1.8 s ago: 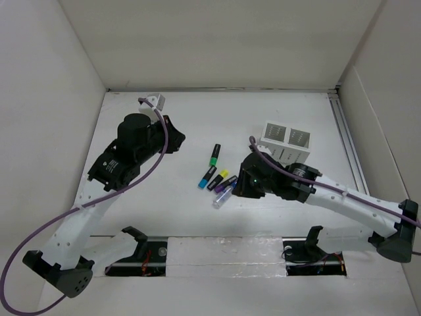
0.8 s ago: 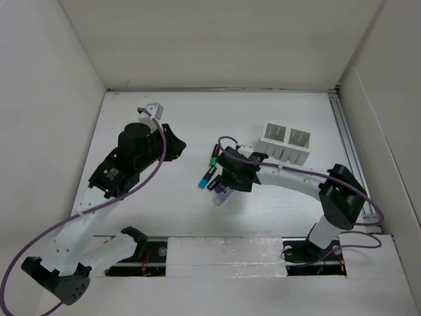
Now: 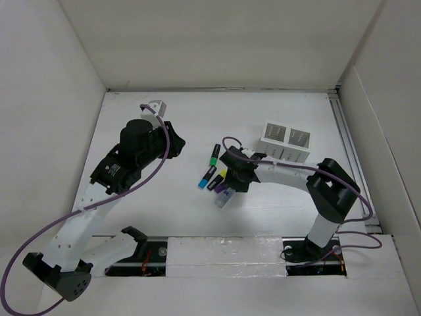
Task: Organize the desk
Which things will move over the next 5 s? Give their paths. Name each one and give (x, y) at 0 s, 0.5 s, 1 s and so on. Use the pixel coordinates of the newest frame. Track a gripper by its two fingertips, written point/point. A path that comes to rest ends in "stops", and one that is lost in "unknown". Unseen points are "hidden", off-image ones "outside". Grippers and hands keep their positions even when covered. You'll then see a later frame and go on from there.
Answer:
clear bottle with blue cap: (226, 195) (232, 195) (256, 167) (284, 129) (282, 126) (272, 135) hidden hidden (269, 137) hidden hidden
green-capped highlighter: (215, 155) (215, 155) (215, 155) (215, 155) (215, 155) (215, 155) (215, 155) (215, 155) (215, 155) (210, 142) (236, 128)
robot's left gripper: (180, 140)/(184, 141) (179, 140)/(184, 140) (182, 139)/(186, 139) (188, 140)/(193, 140) (188, 144)/(193, 144) (188, 146)/(193, 146) (173, 141)/(180, 140) (165, 139)/(174, 138) (167, 142)/(175, 142) (167, 142)/(176, 141) (173, 141)/(181, 141)
robot's right gripper: (227, 187)/(236, 190) (231, 188)/(236, 189) (248, 160)/(253, 163) (300, 111)/(305, 115) (286, 109)/(292, 111) (281, 114)/(291, 118) (254, 117)/(254, 117) (208, 149)/(220, 149) (212, 146)/(222, 148) (213, 148)/(217, 148) (223, 97)/(227, 99)

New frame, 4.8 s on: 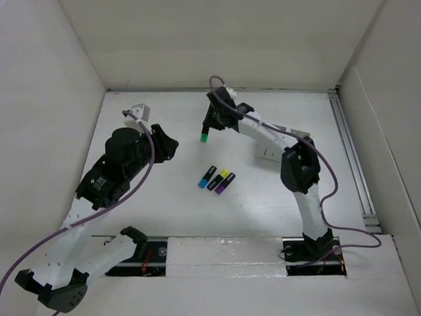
green-capped highlighter: (206, 131) (295, 121) (310, 130) (296, 137) (296, 137) (295, 137) hidden (293, 140) stops
robot's left gripper: (168, 142)/(177, 142) (191, 137)/(198, 138) (201, 139)/(208, 140) (196, 150)/(203, 150) (194, 150)/(201, 150) (193, 150)/(200, 150) (189, 147)/(197, 147) (188, 140)/(196, 140) (188, 140)/(196, 140) (186, 139)/(193, 140) (184, 139)/(192, 139)
robot's right gripper: (205, 123)/(209, 124) (308, 99)/(311, 103) (316, 121)/(319, 124) (306, 125)/(309, 127) (306, 125)/(310, 127) (300, 122)/(312, 130) (268, 142)/(268, 142) (226, 178)/(237, 180) (223, 183)/(231, 185) (222, 181)/(232, 183) (221, 179)/(234, 182)

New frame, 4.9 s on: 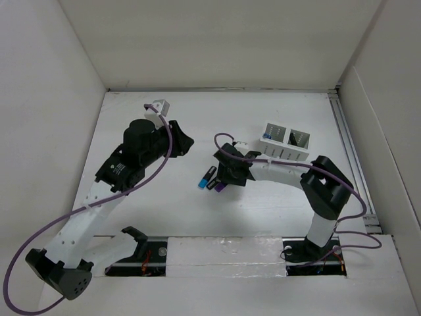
purple-capped highlighter: (226, 182) (237, 186) (244, 191) (246, 192) (246, 192) (247, 183) (247, 173) (297, 128) (311, 129) (303, 132) (295, 138)
robot's right gripper: (220, 180)/(233, 182) (234, 185)/(239, 187) (242, 180)/(256, 183) (245, 180)/(257, 182) (245, 181)/(256, 183) (249, 182)/(253, 183) (249, 159)/(254, 161) (318, 109)/(321, 113) (324, 114)/(328, 116) (312, 119)/(317, 121) (302, 124)/(311, 128)

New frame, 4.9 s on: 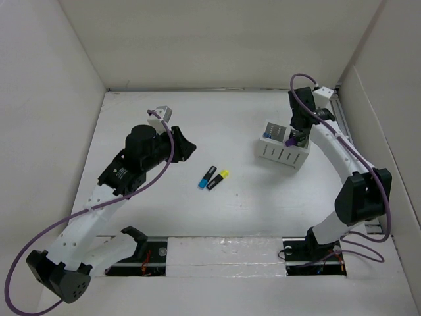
yellow-capped highlighter: (218, 180) (218, 180) (218, 180) (218, 180) (218, 180) (222, 181) (230, 186) (270, 147) (309, 131) (303, 132) (298, 136)
robot's left gripper: (187, 145)/(195, 145) (185, 143)/(193, 143) (182, 138)/(190, 138) (182, 140)/(190, 140) (183, 142)/(191, 143) (181, 142)/(189, 143) (180, 142)/(189, 142) (186, 143)/(194, 143) stops
robot's right gripper: (303, 124)/(311, 128) (300, 125)/(300, 125) (222, 166)/(235, 167) (211, 176)/(225, 178) (215, 173)/(225, 176) (222, 174)/(228, 176) (232, 181)/(237, 182) (256, 131)/(261, 134) (316, 121)/(320, 124) (314, 119)/(318, 122) (302, 127)/(307, 130)

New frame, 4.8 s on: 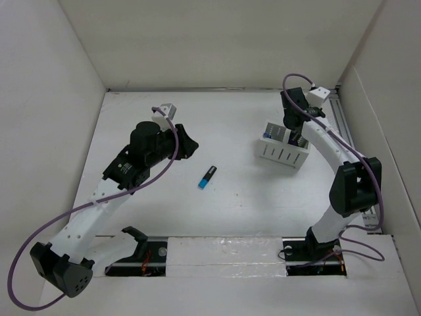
yellow-capped highlighter: (297, 134) (301, 139) (304, 140) (304, 140) (304, 140) hidden (304, 140) (304, 140) (304, 141) (303, 142) hidden
blue-capped highlighter: (207, 177) (207, 177) (207, 177) (211, 180) (215, 183) (244, 153) (295, 134) (309, 134) (303, 135) (298, 136) hidden
robot's left gripper: (189, 143)/(197, 143) (183, 145)/(191, 145) (179, 140)/(187, 140) (175, 142)/(183, 143) (178, 148)/(186, 149) (181, 147)/(189, 147) (183, 144)/(191, 144) (184, 140)/(192, 140) (188, 142)/(196, 142) stops
robot's right gripper: (304, 123)/(309, 125) (299, 124)/(309, 131) (234, 150)/(242, 152) (204, 166)/(220, 167) (211, 171)/(215, 172) (232, 148)/(236, 149) (309, 121)/(312, 124) (320, 122)/(324, 125) (310, 122)/(314, 125) (303, 122)/(311, 126) (289, 120)/(289, 120)

